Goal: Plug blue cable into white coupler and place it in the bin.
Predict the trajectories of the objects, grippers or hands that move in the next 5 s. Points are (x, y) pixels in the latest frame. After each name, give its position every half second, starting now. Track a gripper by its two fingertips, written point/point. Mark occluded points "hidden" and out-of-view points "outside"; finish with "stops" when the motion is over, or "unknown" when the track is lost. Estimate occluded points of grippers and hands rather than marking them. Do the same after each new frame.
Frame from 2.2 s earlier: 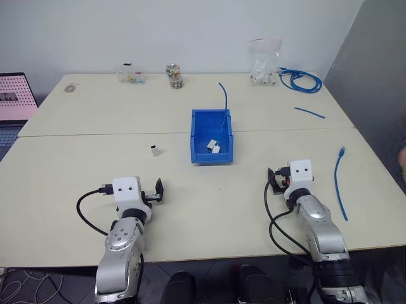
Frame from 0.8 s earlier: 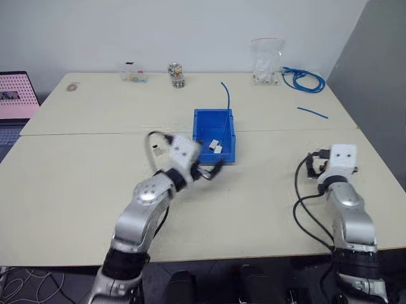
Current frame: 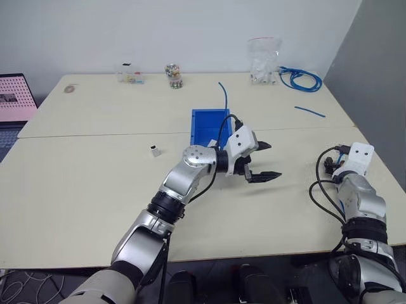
blue cable with plug: (337, 182) (333, 179) (305, 181) (247, 198) (233, 204) (232, 204) (234, 206) (237, 208) (245, 184) (252, 175) (258, 169)
left gripper: (272, 146)/(282, 174) (268, 146)/(278, 174) (229, 170)/(243, 196) (165, 216)/(189, 233) (161, 208)/(184, 227) (187, 202)/(195, 223) (197, 207)/(200, 221) (202, 214)/(202, 220) (217, 195)/(218, 199) (224, 189)/(225, 193) (230, 185)/(231, 190)
right gripper: (329, 158)/(351, 159) (329, 156)/(334, 157) (292, 170)/(294, 169) (226, 204)/(226, 201) (227, 216)/(228, 193) (245, 220)/(251, 197) (251, 218)/(259, 198) (253, 214)/(263, 196) (236, 203)/(241, 192) (225, 192)/(227, 186) (222, 183)/(222, 180)

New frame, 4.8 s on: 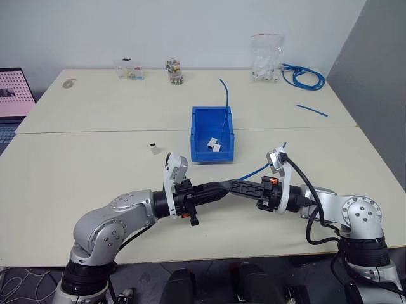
blue cable with plug: (255, 172) (262, 166) (258, 167) (257, 164) (261, 160) (267, 156) (271, 159) (275, 161) (257, 152) (240, 155) (240, 158)
white coupler: (155, 151) (155, 151) (155, 151) (155, 151) (155, 151) hidden hidden (141, 176) (210, 206) (218, 205) (218, 206)
left gripper: (228, 186)/(228, 191) (233, 184)/(234, 188) (228, 180)/(235, 189) (192, 193)/(209, 209) (134, 167)/(169, 166) (143, 149)/(169, 147) (150, 148)/(158, 146) (136, 174)/(148, 177) (211, 202)/(216, 213) (219, 200)/(224, 212) (218, 203)/(223, 214)
right gripper: (220, 186)/(220, 182) (225, 179)/(225, 176) (222, 181)/(221, 177) (222, 178)/(221, 176) (225, 175)/(224, 173) (230, 172)/(229, 170) (233, 174)/(233, 172) (235, 184)/(235, 181) (219, 189)/(221, 186) (211, 196)/(210, 192) (213, 199)/(213, 194)

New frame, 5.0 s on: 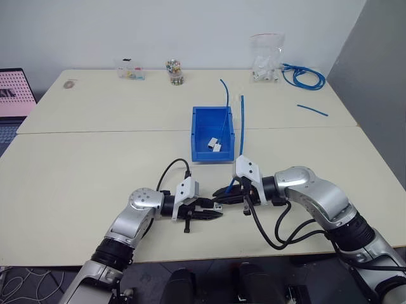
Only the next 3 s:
blue cable with plug: (240, 158) (236, 158) (230, 158) (230, 160) (240, 162) (248, 112) (252, 104)
white coupler: (218, 206) (217, 207) (217, 209) (216, 209) (219, 212) (212, 149) (213, 136)
left gripper: (218, 203)/(223, 214) (218, 203)/(223, 214) (217, 203)/(223, 215) (217, 204)/(222, 215) (212, 193)/(217, 210) (185, 158)/(205, 173) (171, 155)/(198, 161)
right gripper: (213, 199)/(213, 194) (212, 201)/(212, 196) (211, 204)/(210, 199) (211, 204)/(209, 200) (216, 202)/(216, 198) (214, 136)/(214, 133) (214, 120)/(214, 117)

